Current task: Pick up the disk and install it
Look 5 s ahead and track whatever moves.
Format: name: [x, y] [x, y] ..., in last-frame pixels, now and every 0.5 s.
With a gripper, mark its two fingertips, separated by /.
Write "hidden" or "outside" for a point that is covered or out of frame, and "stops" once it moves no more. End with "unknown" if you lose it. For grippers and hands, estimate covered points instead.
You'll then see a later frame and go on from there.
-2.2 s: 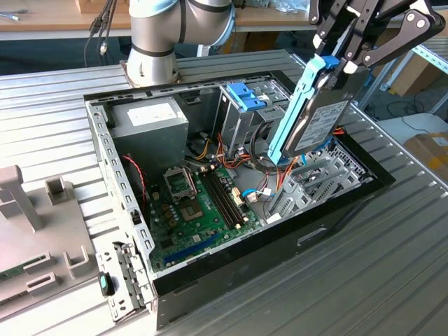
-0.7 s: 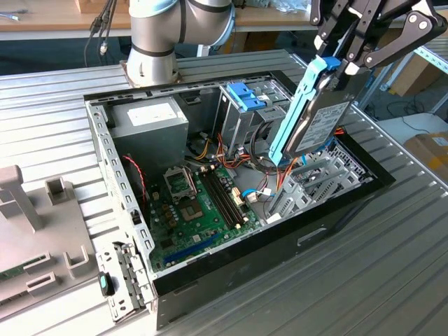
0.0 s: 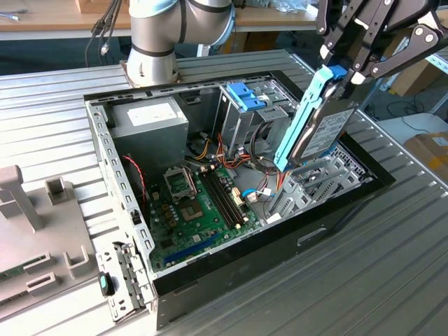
hard disk in blue caddy: [328, 113] [334, 115] [338, 120] [340, 125] [348, 123] [348, 126] [346, 128] [344, 130] [342, 133] [340, 135] [339, 136]
gripper: [325, 82]/[341, 95] [334, 85]/[350, 99] [336, 94]/[351, 108] [339, 95]/[354, 108] [348, 93]/[363, 106] [348, 97]/[362, 110] [348, 100]/[362, 112] [343, 102]/[357, 115] [343, 104]/[357, 117] [340, 107]/[354, 119] [339, 108]/[353, 120]

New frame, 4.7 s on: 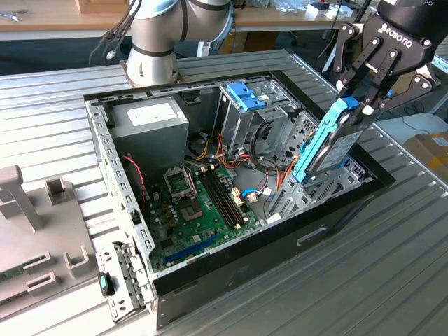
hard disk in blue caddy: [339, 136] [339, 136] [339, 137] [338, 137] [338, 138] [338, 139] [338, 141] [342, 135] [352, 119] [361, 106] [362, 111]
gripper: [339, 108]/[353, 120] [339, 108]/[353, 120] [339, 108]/[353, 121] [338, 110]/[352, 122] [338, 110]/[352, 122] [338, 112]/[351, 125] [338, 113]/[351, 126] [340, 110]/[353, 122] [353, 88]/[368, 101] [362, 74]/[378, 86] [365, 78]/[382, 92]

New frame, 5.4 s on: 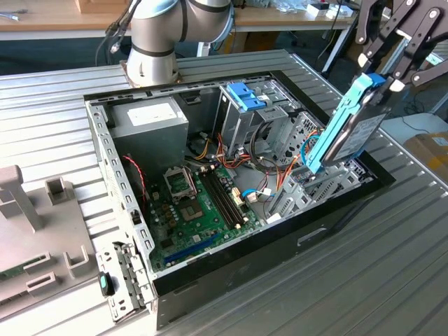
hard disk in blue caddy: [361, 118] [357, 125] [353, 133] [349, 136] [344, 134] [340, 135] [338, 136] [336, 140] [334, 144] [329, 152] [325, 158]
gripper: [360, 87]/[376, 100] [355, 100]/[371, 113] [351, 106]/[366, 120] [347, 105]/[361, 117] [343, 105]/[357, 118] [340, 105]/[354, 117] [337, 110]/[350, 123] [336, 110]/[349, 122] [331, 117]/[344, 130] [326, 128]/[338, 140] [323, 135]/[335, 147]

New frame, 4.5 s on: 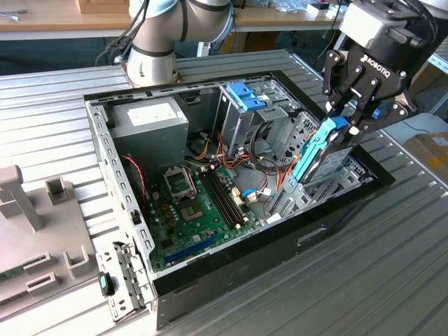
hard disk in blue caddy: [329, 152] [325, 158] [322, 164] [320, 167] [320, 168] [318, 171] [316, 174] stops
gripper: [326, 128]/[338, 140] [323, 135]/[335, 147] [321, 141]/[333, 153] [320, 145]/[331, 157] [320, 145]/[331, 157] [318, 143]/[333, 159] [318, 143]/[332, 159] [316, 148]/[329, 164] stops

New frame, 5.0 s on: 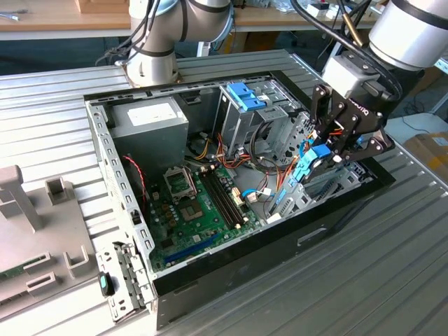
hard disk in blue caddy: [316, 174] [322, 166] [334, 150] [347, 132] [359, 115] [364, 108] [365, 105] [353, 110] [344, 117] [337, 124] [339, 125]
gripper: [317, 151]/[327, 163] [324, 140]/[335, 152] [337, 119]/[350, 132] [348, 104]/[361, 117] [361, 84]/[376, 97] [368, 73]/[384, 86] [365, 73]/[381, 86] [354, 77]/[371, 90] [341, 86]/[357, 99] [335, 95]/[350, 109] [328, 101]/[343, 114]

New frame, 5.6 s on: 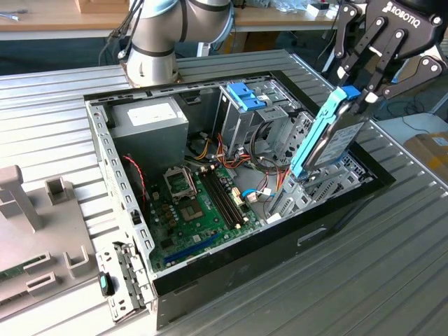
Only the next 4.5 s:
hard disk in blue caddy: [341, 127] [346, 127] [344, 129] [343, 131] [343, 132] [343, 133] [342, 135] [341, 137] stops
gripper: [341, 96]/[356, 109] [346, 97]/[360, 110] [345, 101]/[359, 113] [344, 103]/[357, 115] [346, 103]/[359, 115] [343, 104]/[356, 116] [344, 104]/[357, 117] [342, 107]/[355, 120] [341, 109]/[354, 121] [341, 113]/[354, 126]

